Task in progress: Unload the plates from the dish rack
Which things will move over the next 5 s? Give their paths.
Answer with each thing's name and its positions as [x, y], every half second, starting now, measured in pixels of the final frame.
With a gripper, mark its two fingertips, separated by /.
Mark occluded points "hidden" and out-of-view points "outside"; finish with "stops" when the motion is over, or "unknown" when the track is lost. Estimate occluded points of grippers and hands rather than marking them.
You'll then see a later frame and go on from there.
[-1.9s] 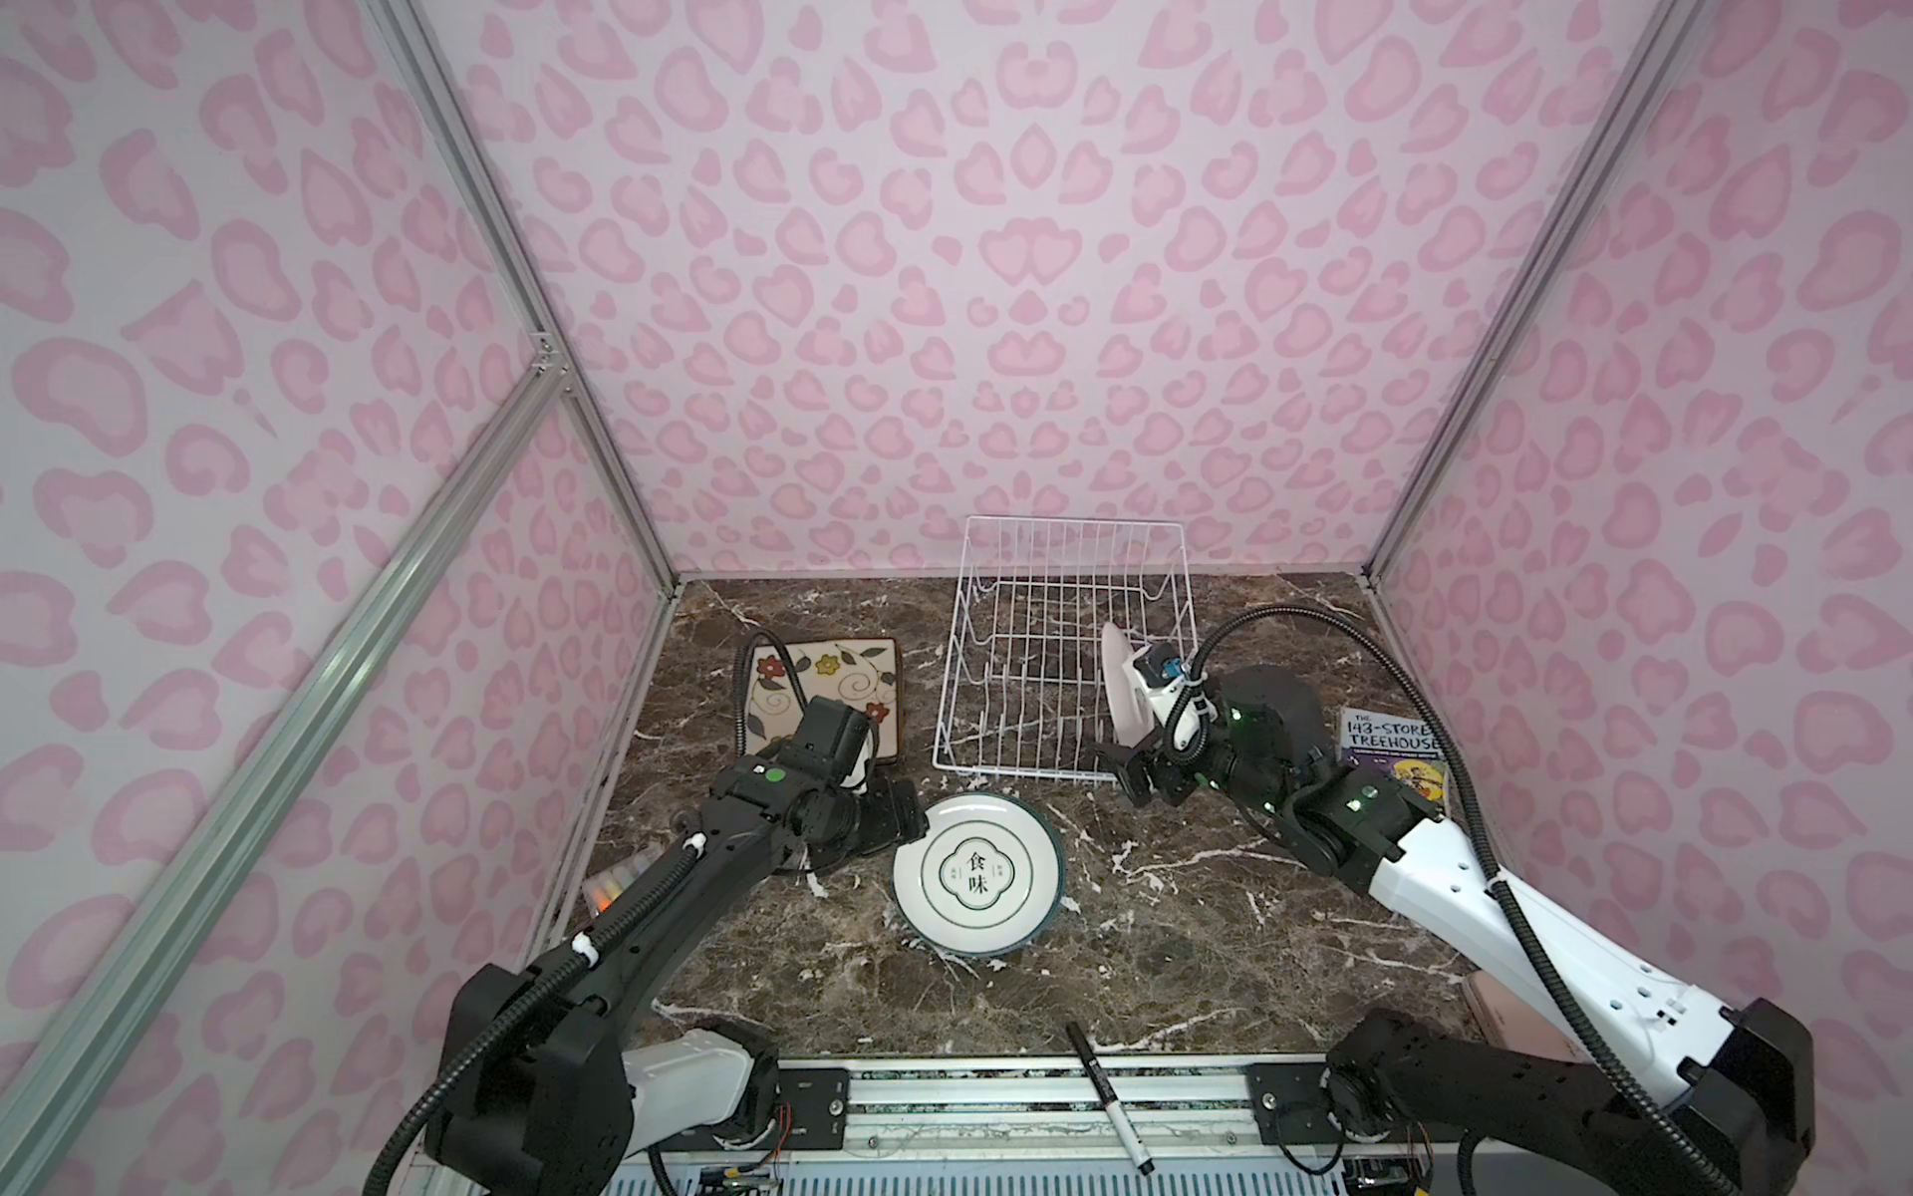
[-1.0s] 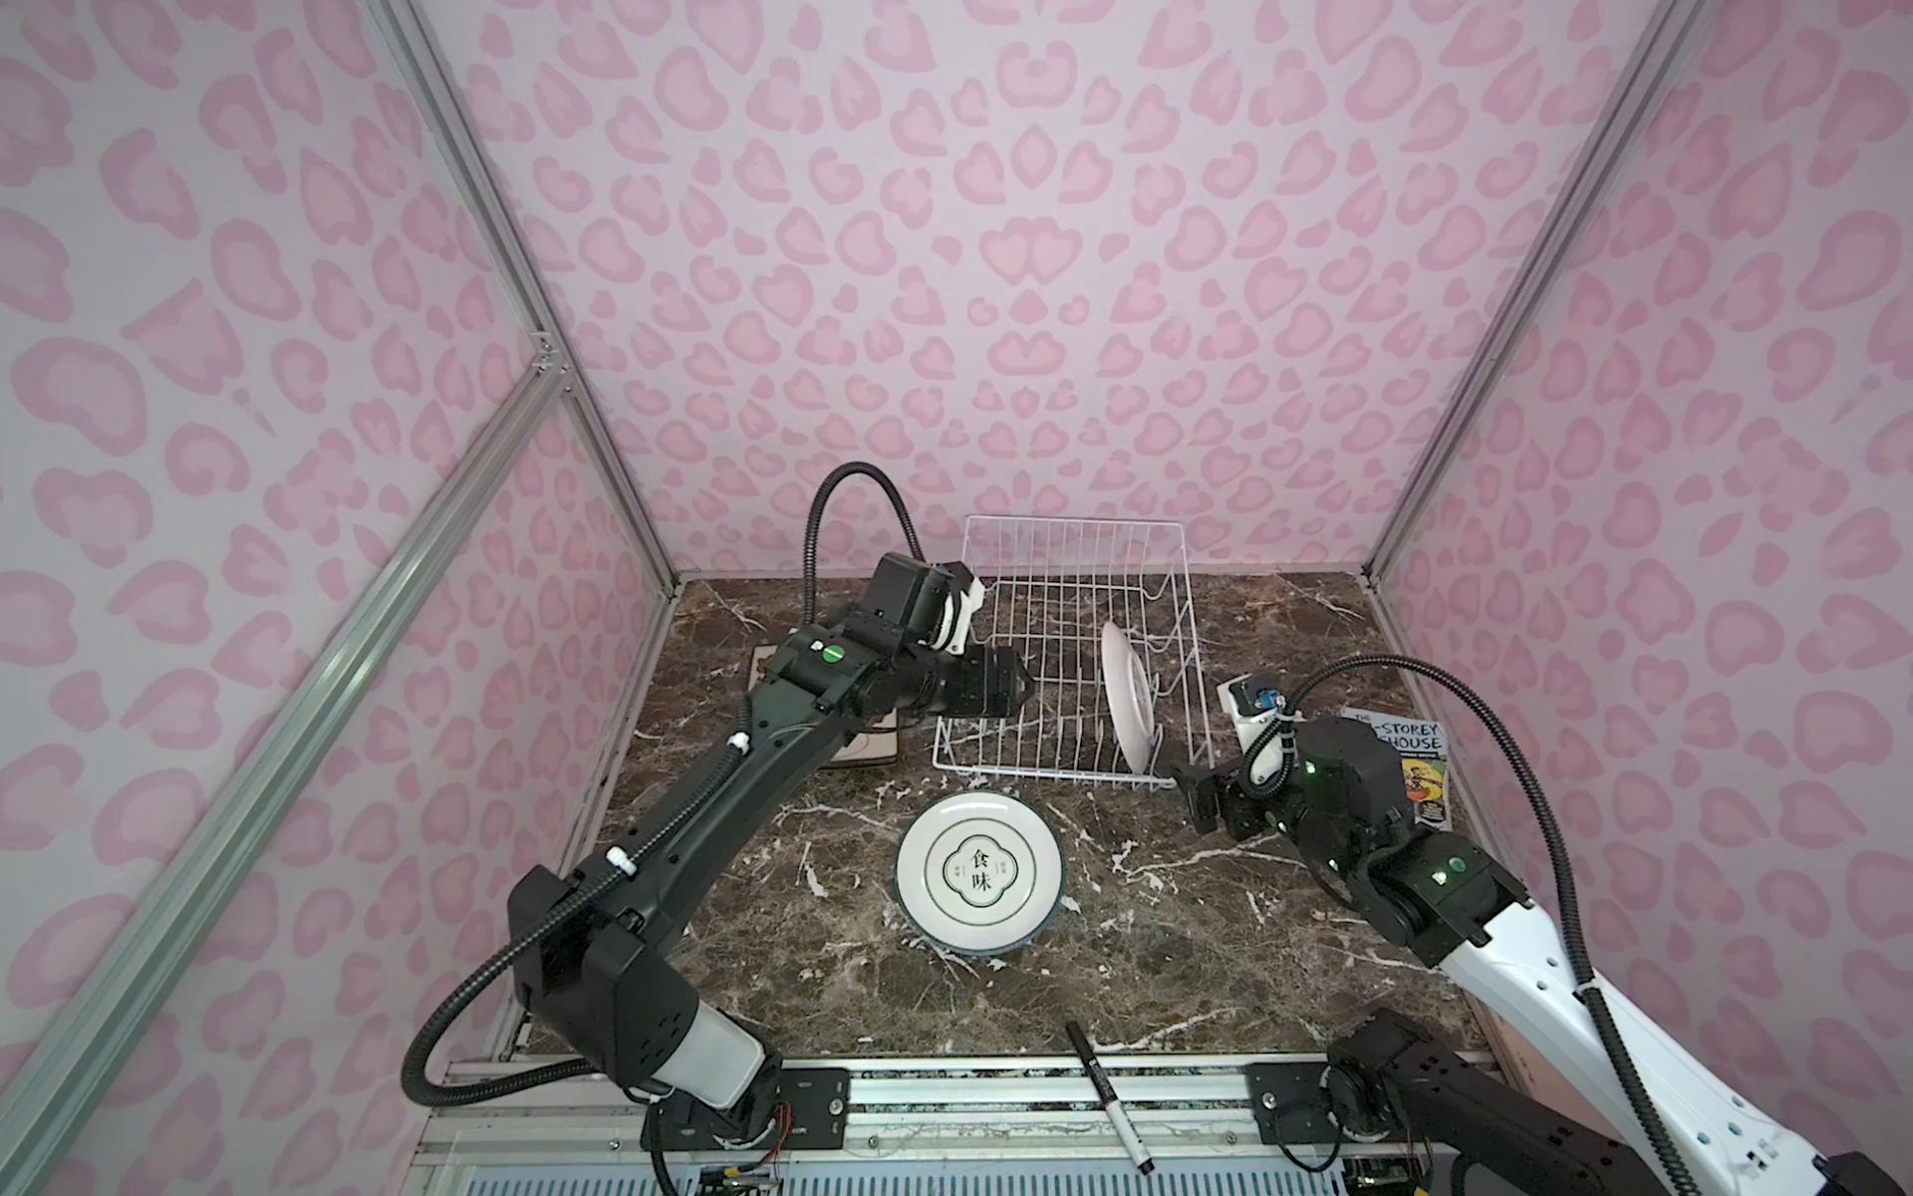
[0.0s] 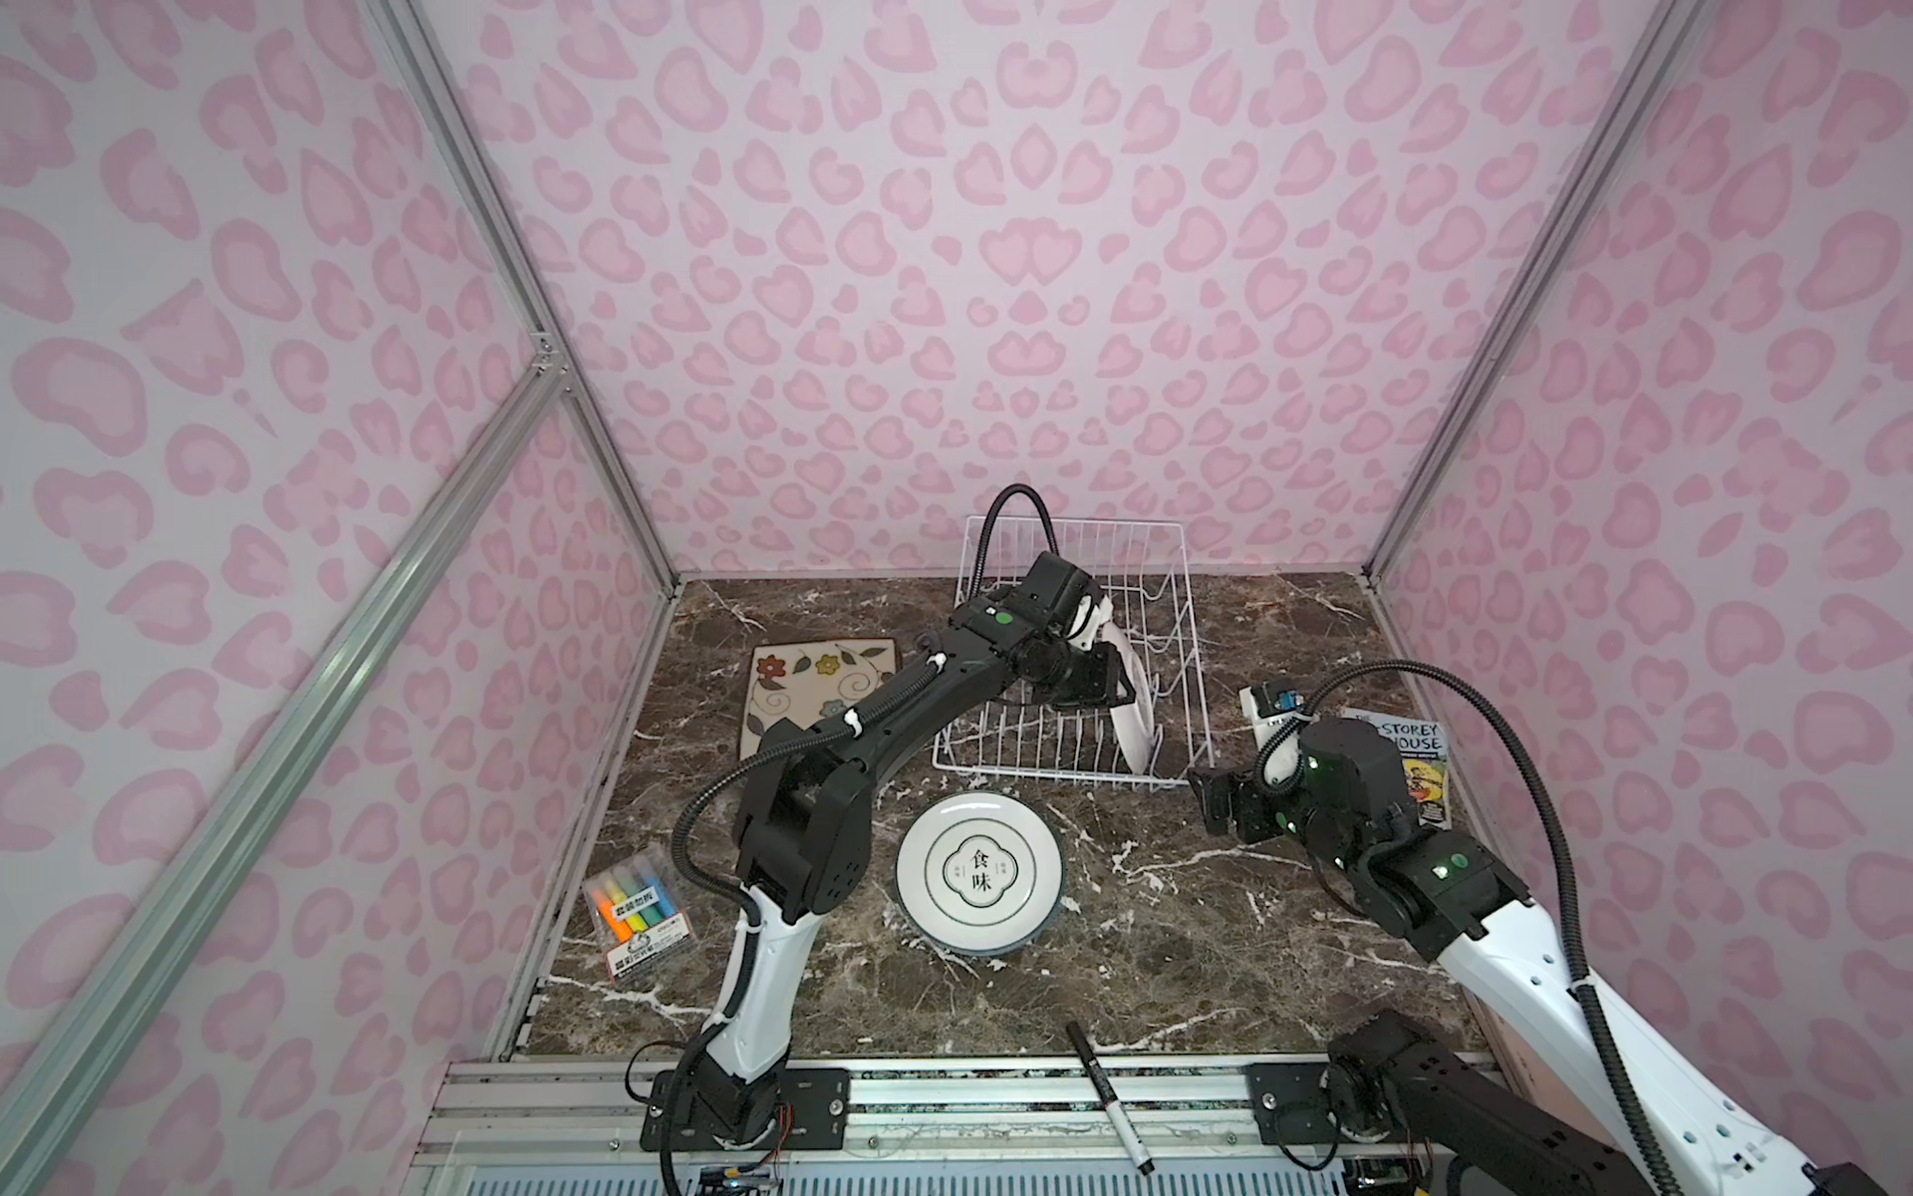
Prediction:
white plate with red characters: [1127, 697] [1132, 694] [1139, 684] [1140, 682] [1141, 680] [1135, 639] [1116, 593] [1066, 590] [1035, 606] [1039, 647] [1035, 660]
robot's left gripper: [1109, 700]/[1136, 698] [1127, 696]/[1137, 694] [1145, 678]/[1150, 676] [1146, 673]/[1152, 671] [1143, 677]/[1148, 676] [1148, 631]/[1154, 629] [1132, 601]/[1138, 600] [1065, 628]/[1071, 631] [1019, 663]/[1023, 669] [1017, 709]/[1020, 716] [1020, 709]/[1022, 715]
robot's right gripper: [1191, 773]/[1269, 751] [1205, 765]/[1285, 748] [1212, 762]/[1292, 748] [1213, 764]/[1292, 750] [1213, 754]/[1293, 741] [1217, 752]/[1298, 739] [1226, 717]/[1309, 713] [1216, 690]/[1293, 700] [1183, 658]/[1245, 677] [1148, 642]/[1203, 665] [1114, 655]/[1165, 675]

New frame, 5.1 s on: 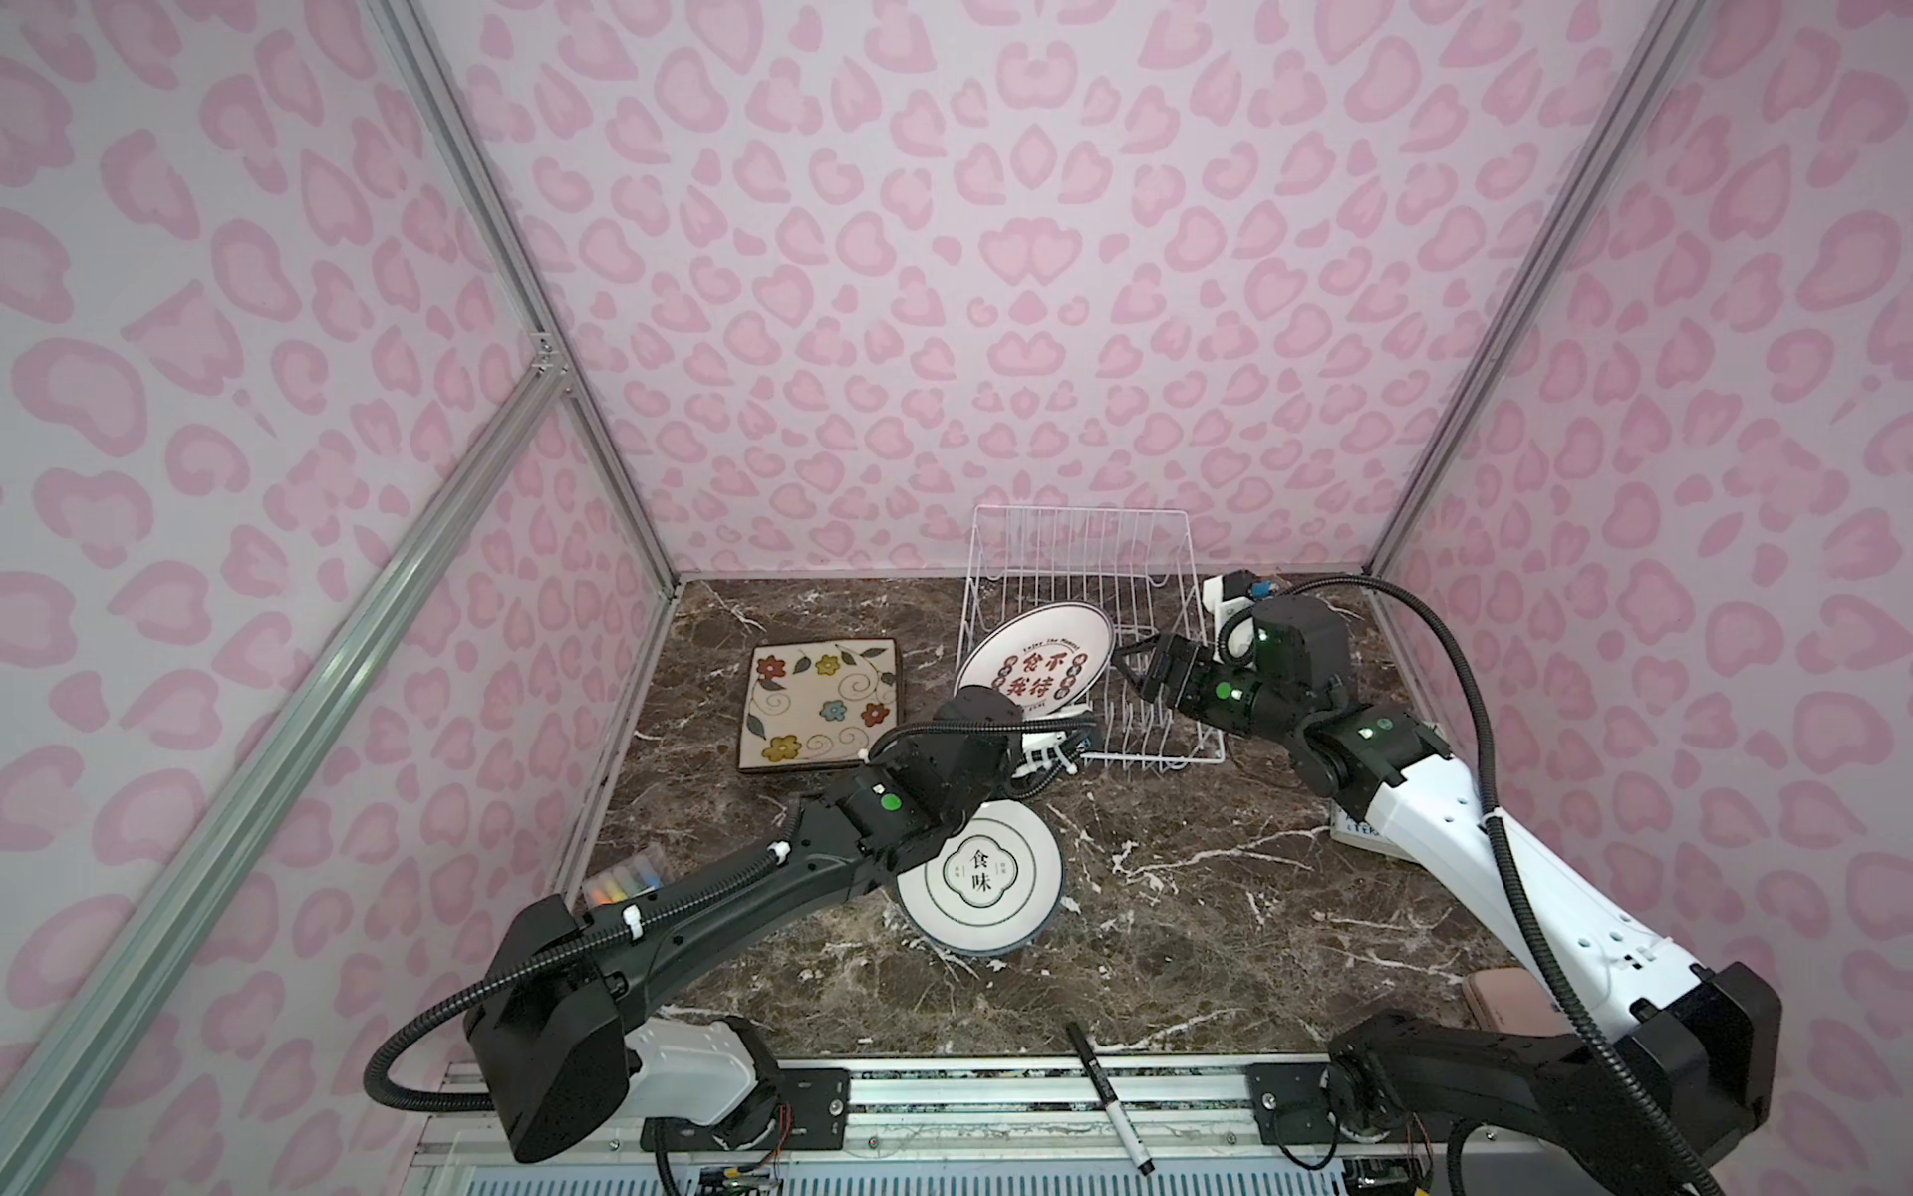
white plate with red characters: [1034, 661] [1041, 667] [1044, 666] [1045, 664] [1056, 654] [1091, 642] [1112, 647] [1098, 652] [1086, 650] [1068, 646] [1027, 665]
robot's left gripper: [1019, 709]/[1021, 716] [1024, 711]/[1026, 717] [1027, 706]/[1029, 712] [1028, 706]/[1030, 714] [1026, 673]/[1040, 722] [980, 652]/[1041, 720] [928, 630]/[990, 636] [1002, 660]/[1042, 647] [1033, 665]/[1051, 658] [1035, 669]/[1041, 666] [982, 679]/[987, 677]
robot's right gripper: [1113, 655]/[1164, 676] [1115, 657]/[1161, 677] [1090, 651]/[1121, 666] [1089, 663]/[1098, 669] [1098, 663]/[1101, 665] [1157, 635]/[1160, 637] [1167, 644]/[1170, 646] [1153, 651]/[1155, 653] [1136, 649]/[1138, 651] [1132, 646]/[1136, 650] [1124, 661]/[1183, 657]

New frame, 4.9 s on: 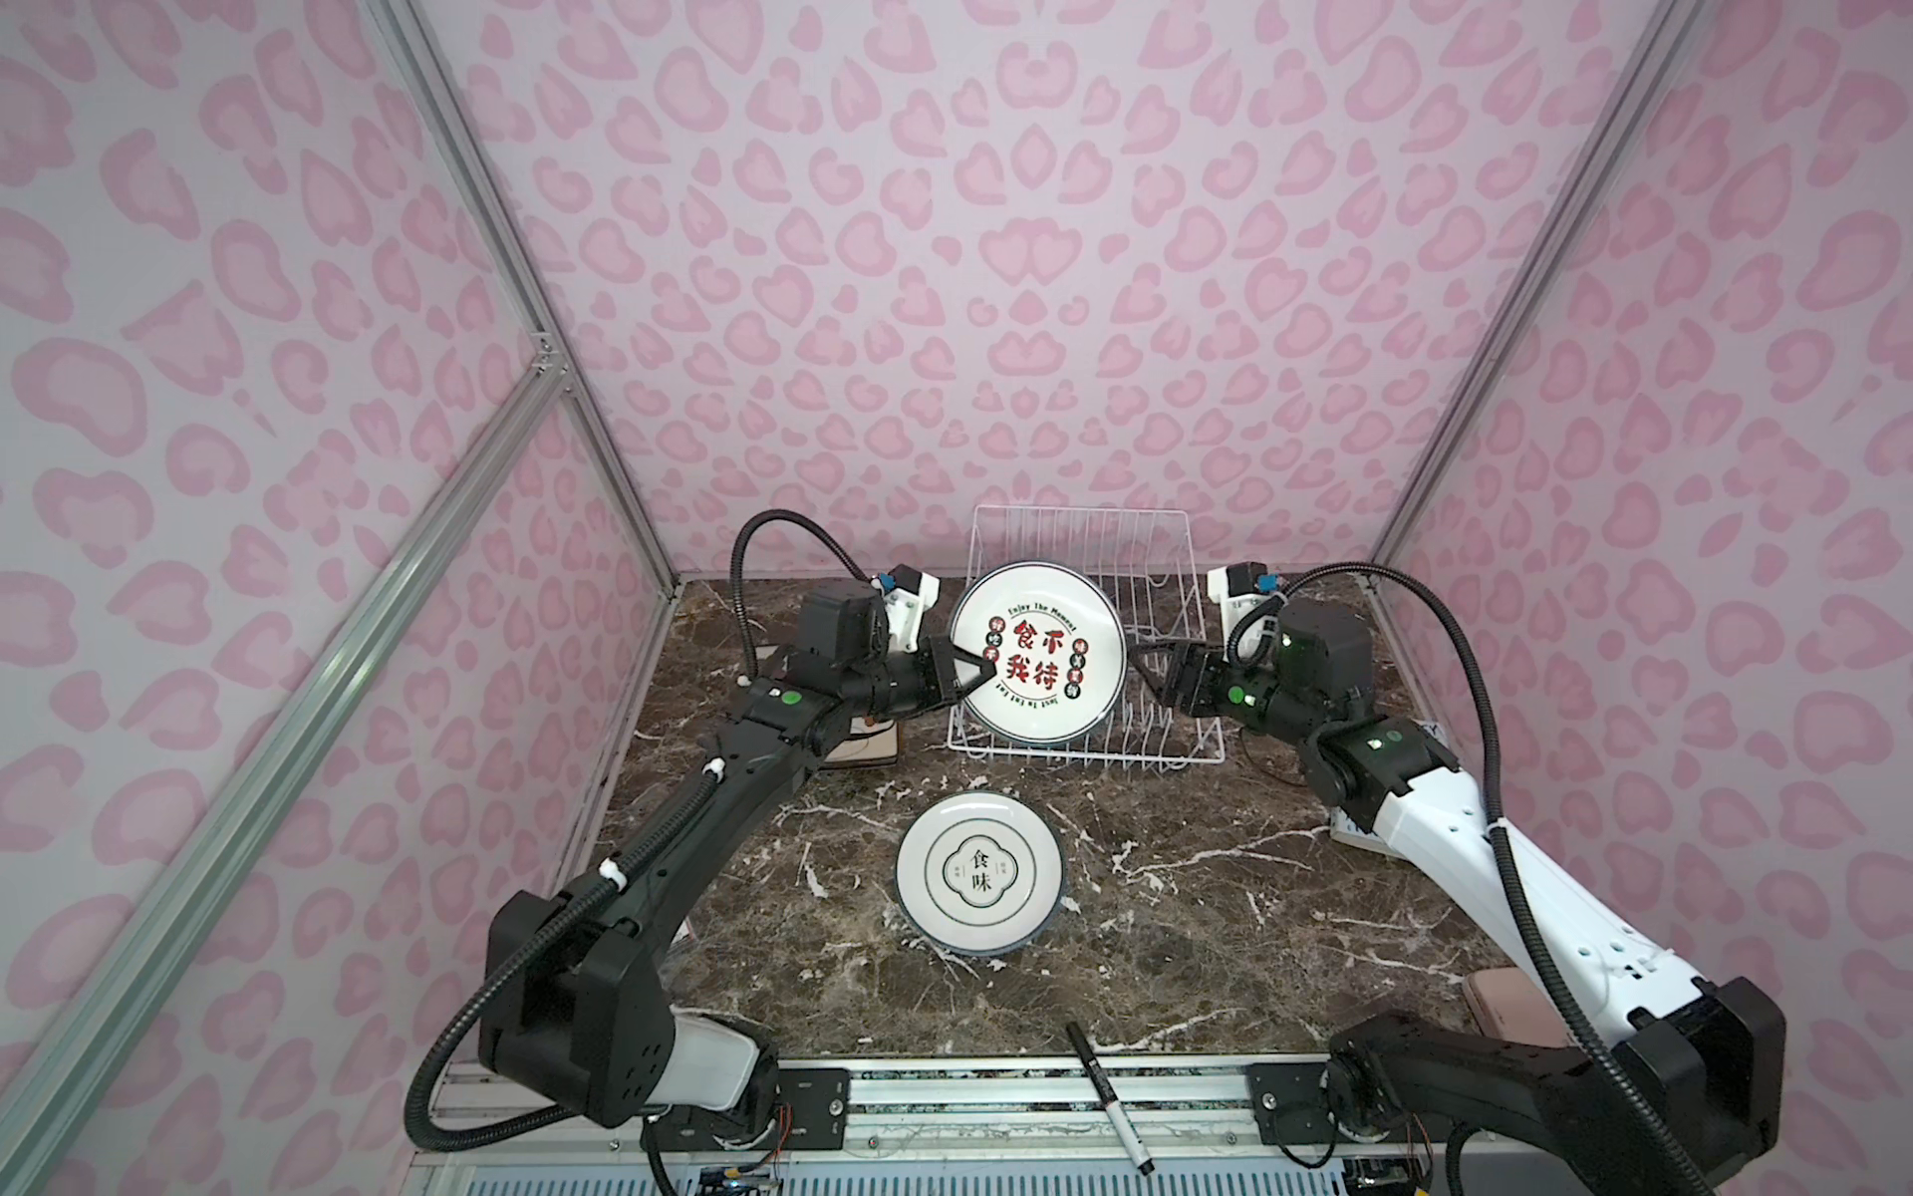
white plate with red characters: [1037, 652] [966, 749] [940, 850] [966, 861] [971, 864] [980, 864] stops
robot's left gripper: [991, 672]/[996, 670] [923, 772]/[928, 769] [896, 874]/[902, 871] [922, 882]/[927, 878] [905, 886]/[949, 860] [902, 884]/[957, 858] [890, 882]/[952, 863] [786, 757]/[866, 746] [710, 769]/[786, 746] [706, 748]/[780, 728] [716, 746]/[789, 729]
robot's right gripper: [1130, 651]/[1171, 653] [1125, 752]/[1190, 711] [1130, 781]/[1192, 728] [1139, 780]/[1204, 729] [1137, 771]/[1204, 722] [1139, 776]/[1207, 730] [1153, 777]/[1225, 737] [1268, 744]/[1353, 756] [1308, 772]/[1391, 797] [1290, 738]/[1369, 758] [1265, 722]/[1342, 732]

